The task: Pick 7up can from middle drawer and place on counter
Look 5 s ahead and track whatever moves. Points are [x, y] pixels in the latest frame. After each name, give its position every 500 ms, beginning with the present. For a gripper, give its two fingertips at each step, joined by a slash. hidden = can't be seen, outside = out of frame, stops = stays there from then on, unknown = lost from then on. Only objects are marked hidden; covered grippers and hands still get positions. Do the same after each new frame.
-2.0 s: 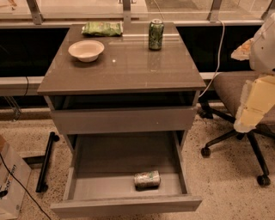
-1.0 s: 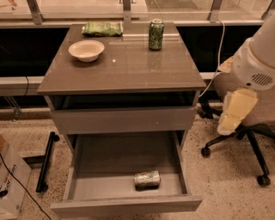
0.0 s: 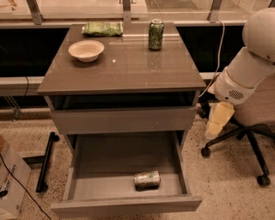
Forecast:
robot gripper with yellow fingers: [210, 136]/[209, 90] [191, 151]/[190, 108] [174, 166]/[175, 123] [167, 171]/[168, 131] [159, 175]/[162, 139] [152, 180]/[157, 146] [147, 184]/[155, 153] [144, 187]/[153, 157] [143, 189]/[152, 160] [144, 189]/[151, 165] [146, 186]/[151, 174]

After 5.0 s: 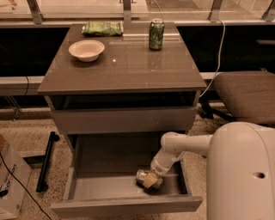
silver 7up can: [149, 179] [153, 167] [157, 154] [161, 136] [167, 107] [168, 104] [165, 95] [162, 82] [159, 70] [159, 60] [161, 56]
robot gripper with yellow fingers: [146, 186]/[151, 174] [150, 174]/[155, 160] [154, 162]/[158, 146] [160, 145]/[162, 127] [169, 119]/[168, 97] [170, 117]/[169, 95] [168, 109]/[166, 85] [162, 96]/[164, 70] [160, 86]/[162, 60] [158, 75]/[165, 53] [158, 69]/[168, 51]

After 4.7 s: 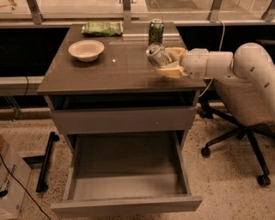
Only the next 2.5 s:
silver 7up can: [159, 57] [162, 56] stops
robot gripper with yellow fingers: [157, 71]/[166, 51] [158, 67]/[169, 51] [159, 63]/[171, 51] [157, 68]/[171, 50] [155, 72]/[171, 48] [153, 75]/[171, 47]

